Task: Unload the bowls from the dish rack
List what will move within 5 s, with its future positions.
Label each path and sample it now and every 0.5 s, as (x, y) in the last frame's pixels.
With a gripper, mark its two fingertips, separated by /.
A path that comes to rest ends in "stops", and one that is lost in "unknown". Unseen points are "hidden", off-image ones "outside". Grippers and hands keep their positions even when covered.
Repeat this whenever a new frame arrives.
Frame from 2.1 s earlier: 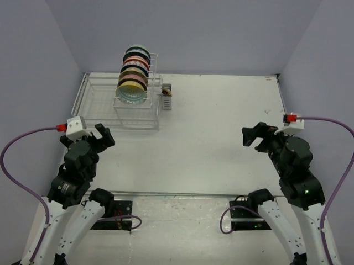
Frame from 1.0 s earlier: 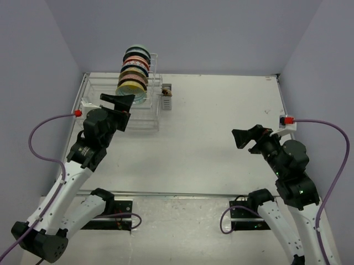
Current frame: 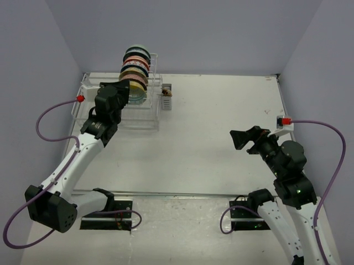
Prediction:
yellow bowl with teal patterned interior: (132, 92) (132, 90) (130, 90) (127, 92) (124, 89) (139, 89) (187, 122) (207, 143) (212, 138) (225, 120) (231, 113)
robot's left gripper: (127, 84)/(127, 80) (130, 81)/(130, 80) (128, 83)/(128, 83) (125, 87)/(125, 87) (125, 84)/(125, 84) (140, 87)/(140, 87) (185, 126)/(185, 126) (209, 158)/(209, 158) (214, 156)/(214, 157) (189, 129)/(208, 144) (166, 119)/(190, 125)
robot's right gripper: (231, 130)/(248, 132) (232, 131)/(249, 132) (232, 130)/(249, 131) (230, 130)/(247, 131) (230, 128)/(247, 128) (232, 124)/(249, 124) (217, 116)/(234, 113) (213, 132)/(228, 130) (220, 142)/(220, 141) (235, 122)/(235, 122) (238, 115)/(242, 118)

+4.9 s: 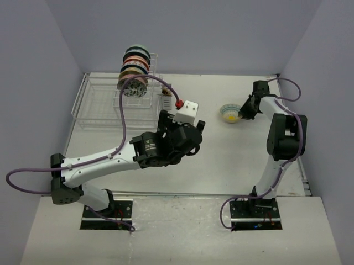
pink bowl with black floral interior: (132, 86) (132, 86) (132, 86) (132, 86) (132, 86) (132, 85) (128, 86) (139, 95) (192, 126) (208, 149) (211, 147)
robot's left gripper: (169, 122)/(193, 129) (146, 104)/(170, 101) (123, 86)/(134, 69) (131, 85)/(135, 70) (130, 83)/(131, 74) (133, 77)/(133, 77) (128, 78)/(128, 77) (127, 79)/(127, 78) (204, 128)/(205, 128) (211, 171)/(211, 171) (212, 159)/(213, 169)
robot's right gripper: (239, 116)/(241, 117) (239, 107)/(249, 115) (227, 111)/(236, 118) (230, 121)/(239, 123) (230, 126)/(240, 128) (232, 127)/(244, 127) (234, 127)/(245, 127) (234, 123)/(246, 123) (227, 118)/(242, 120) (214, 142)/(224, 141) (221, 149)/(221, 149)

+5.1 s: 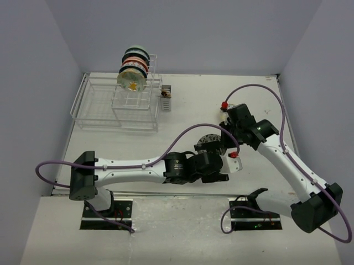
pink bowl with black floral interior: (211, 146) (224, 122) (233, 105) (231, 107) (230, 112) stops
robot's left gripper: (209, 148)/(214, 170) (171, 122)/(193, 136) (153, 126)/(176, 135) (151, 130)/(174, 138) (147, 129)/(170, 136) (135, 121)/(159, 122) (122, 83)/(138, 70) (129, 81)/(133, 66) (131, 77)/(132, 69) (131, 70)/(131, 70) (127, 74)/(127, 74)
robot's right gripper: (221, 145)/(222, 145) (242, 113)/(242, 113) (242, 110)/(242, 111) (239, 112)/(240, 113) (238, 112)/(241, 115) (241, 112)/(243, 114) (237, 103)/(240, 105) (230, 119)/(233, 120) (234, 123)/(237, 124) stops

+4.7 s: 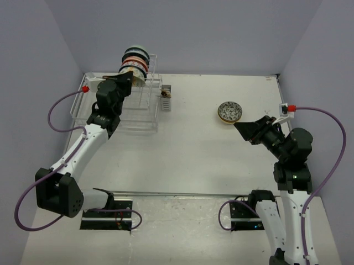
cream bowl with orange flower: (132, 77) (131, 76) (145, 81) (186, 112) (203, 131) (206, 131) (215, 121) (228, 111) stops
robot's left gripper: (131, 72)/(131, 72) (123, 74)/(123, 74) (155, 75)/(155, 75) (197, 116)/(197, 116) (213, 147)/(213, 147) (216, 143)/(216, 143) (186, 119)/(206, 132) (157, 122)/(180, 129) (151, 123)/(174, 130) (143, 118)/(166, 121) (128, 88)/(150, 80)
robot's right gripper: (235, 123)/(239, 123) (236, 121)/(240, 121) (236, 115)/(242, 116) (234, 114)/(241, 115) (214, 126)/(221, 127) (217, 134)/(217, 134) (235, 117)/(235, 117) (241, 113)/(242, 113) (238, 111)/(241, 113) (242, 108)/(244, 110) (243, 107)/(245, 109)

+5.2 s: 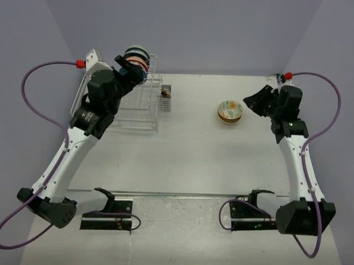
bowl with blue patterned interior: (133, 73) (133, 73) (133, 73) (133, 73) (132, 72) (130, 70) (128, 71) (151, 91) (180, 117) (204, 137) (213, 128)
robot's left gripper: (123, 80)/(140, 67) (127, 77)/(132, 58) (131, 74)/(133, 63) (134, 64)/(134, 64) (134, 65)/(134, 65) (131, 64)/(131, 64) (128, 66)/(128, 66) (155, 86)/(156, 86) (201, 131)/(201, 132) (206, 146)/(206, 146) (204, 145)/(204, 146)
robot's right gripper: (245, 99)/(248, 102) (234, 111)/(240, 113) (235, 116)/(244, 117) (235, 120)/(244, 120) (235, 121)/(245, 121) (236, 121)/(245, 121) (235, 119)/(245, 120) (228, 114)/(238, 115) (211, 111)/(226, 110) (210, 129)/(218, 129) (208, 132)/(209, 132)

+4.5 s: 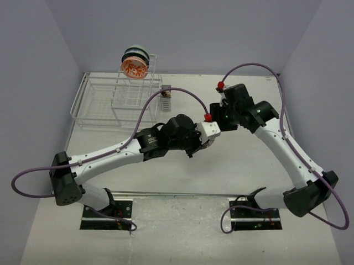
bowl with blue patterned interior: (204, 137) (213, 128) (222, 119) (232, 107) (233, 105) (231, 107) stops
robot's left gripper: (206, 147)/(206, 147) (204, 146)/(204, 146) (193, 130)/(205, 148) (152, 112)/(175, 116) (140, 116)/(163, 118) (138, 116)/(161, 119) (124, 100)/(147, 95) (127, 73)/(137, 57) (134, 68)/(138, 53) (136, 63)/(137, 57) (136, 58)/(136, 58)
robot's right gripper: (209, 129)/(219, 128) (209, 132)/(209, 132) (216, 126)/(217, 126) (245, 110)/(246, 110) (244, 108)/(245, 108) (241, 106)/(244, 108) (246, 103)/(253, 109) (230, 107)/(239, 112) (229, 121)/(238, 120) (229, 126)/(238, 125) (229, 127)/(238, 126)

